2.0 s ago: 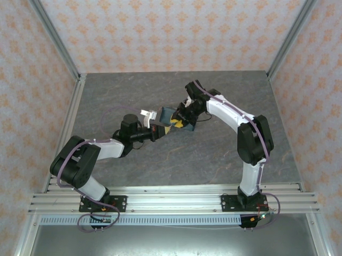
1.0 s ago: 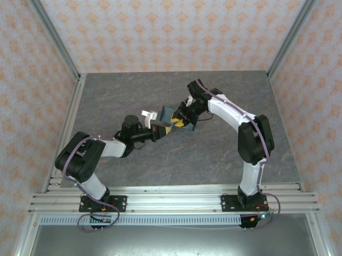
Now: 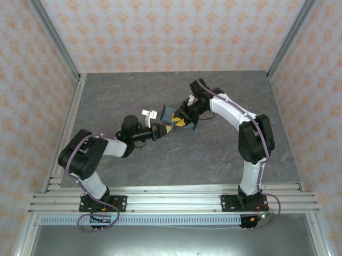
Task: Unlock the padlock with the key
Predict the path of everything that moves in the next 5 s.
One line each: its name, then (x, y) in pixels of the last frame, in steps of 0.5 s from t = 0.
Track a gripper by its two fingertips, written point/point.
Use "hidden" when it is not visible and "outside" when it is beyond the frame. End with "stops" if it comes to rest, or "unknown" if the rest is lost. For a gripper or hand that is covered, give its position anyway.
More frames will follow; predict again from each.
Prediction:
small blue padlock: (176, 123) (176, 123) (177, 123) (177, 123) (177, 123) (178, 128) (177, 133) (177, 134) (176, 134) hidden hidden
small metal key: (172, 126) (172, 126) (173, 126) (174, 126) (174, 125) (175, 130) (174, 135) (174, 137) stops
robot's left gripper: (170, 128)/(170, 128) (170, 127)/(170, 127) (171, 127)/(171, 127) (173, 127)/(173, 127) (173, 125)/(173, 125) (174, 130)/(174, 130) (174, 136)/(174, 136) (173, 140)/(173, 140) (173, 141)/(173, 141) (167, 147)/(167, 147) (163, 148)/(163, 148)
robot's right gripper: (173, 121)/(175, 123) (174, 122)/(176, 123) (175, 123)/(177, 124) (175, 123)/(177, 124) (174, 122)/(176, 124) (175, 126)/(177, 128) (175, 132)/(177, 133) (172, 133)/(176, 136) (173, 133)/(179, 137) (175, 140)/(182, 143) (173, 133)/(181, 136)

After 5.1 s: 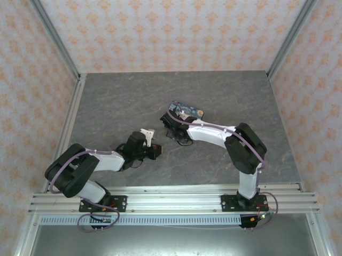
robot's left gripper: (162, 148)/(162, 148) (159, 151)/(159, 151) (157, 153)/(157, 153) (156, 153)/(156, 153) (154, 152)/(154, 152) (155, 143)/(160, 144) (165, 137)/(168, 136) (166, 133)/(168, 132) (166, 133)/(168, 132) (167, 131)/(169, 131) (169, 130)/(169, 130)
robot's right gripper: (172, 133)/(181, 135) (173, 133)/(181, 135) (171, 131)/(179, 133) (173, 134)/(179, 135) (175, 133)/(178, 134) (174, 129)/(177, 130) (172, 130)/(175, 131) (171, 129)/(173, 131) stops

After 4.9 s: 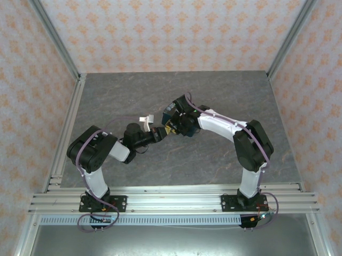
blue Starry Night tin box: (182, 119) (183, 120) (183, 122) (185, 124) (185, 125) (185, 126) (185, 127) (185, 127) (184, 127) (186, 127) (191, 124)
small blue padlock: (173, 129) (174, 130) (174, 132) (175, 134) (176, 136) (176, 138) (176, 140) (176, 143) (177, 143) (183, 145) (196, 141)
small metal key: (170, 131) (171, 132) (170, 135) (172, 138) (172, 140) (172, 142) (173, 144) (173, 146) (174, 148) (180, 149) (194, 146)
robot's left gripper: (169, 130)/(169, 130) (170, 132)/(170, 132) (169, 135)/(169, 135) (171, 137)/(171, 137) (172, 140)/(172, 140) (172, 142)/(172, 142) (172, 144)/(172, 144) (173, 147)/(173, 147) (173, 147)/(173, 147) (167, 145)/(173, 148) (163, 147)/(170, 149)
robot's right gripper: (169, 127)/(171, 129) (170, 128)/(172, 131) (169, 131)/(172, 133) (170, 131)/(174, 136) (172, 134)/(176, 138) (172, 134)/(178, 140) (174, 137)/(179, 141) (173, 140)/(178, 144) (176, 144)/(176, 144) (181, 145)/(181, 145) (196, 142)/(196, 142)

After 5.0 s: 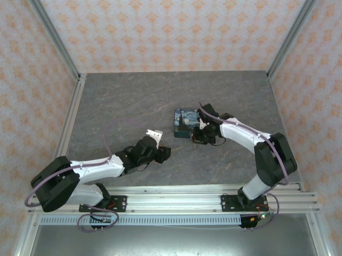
small blue padlock: (196, 141) (197, 142) (198, 142) (198, 139) (197, 137) (197, 134) (198, 133) (200, 131) (200, 135) stops
small metal key: (194, 146) (194, 148) (195, 147) (194, 144) (193, 140) (193, 138) (193, 136) (195, 133) (195, 137) stops
robot's left gripper: (163, 147)/(170, 149) (163, 149)/(170, 151) (166, 147)/(173, 148) (165, 146)/(172, 147) (163, 147)/(170, 148) (162, 146)/(169, 147) (158, 148)/(165, 149) (161, 142)/(169, 142) (162, 142)/(169, 142) (171, 133)/(179, 133) (173, 132)/(181, 131)
robot's right gripper: (196, 142)/(196, 142) (197, 142)/(197, 142) (198, 142)/(198, 142) (197, 140)/(197, 140) (197, 135)/(197, 135) (196, 135)/(196, 135) (198, 133)/(198, 133) (199, 129)/(199, 129) (199, 133)/(199, 133) (201, 135)/(201, 135) (202, 134)/(202, 134)

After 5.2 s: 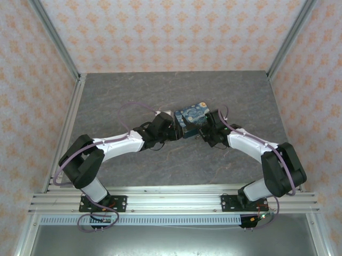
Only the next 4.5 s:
small blue padlock: (203, 135) (206, 131) (197, 125) (181, 124) (148, 140) stops
small metal key: (198, 138) (201, 134) (193, 129) (177, 129) (144, 146) stops
robot's left gripper: (173, 132)/(181, 131) (169, 133)/(176, 132) (153, 127)/(162, 126) (103, 132)/(124, 125) (107, 149)/(125, 141) (107, 152)/(126, 143) (109, 119)/(128, 114) (104, 111)/(124, 110) (105, 123)/(125, 122) (108, 119)/(127, 120)
robot's right gripper: (202, 134)/(202, 134) (206, 130)/(206, 130) (210, 121)/(210, 121) (176, 122)/(176, 122) (146, 139)/(146, 139) (145, 133)/(155, 135) (196, 92)/(216, 98) (241, 116)/(261, 124) (243, 125)/(261, 134) (239, 122)/(257, 130)

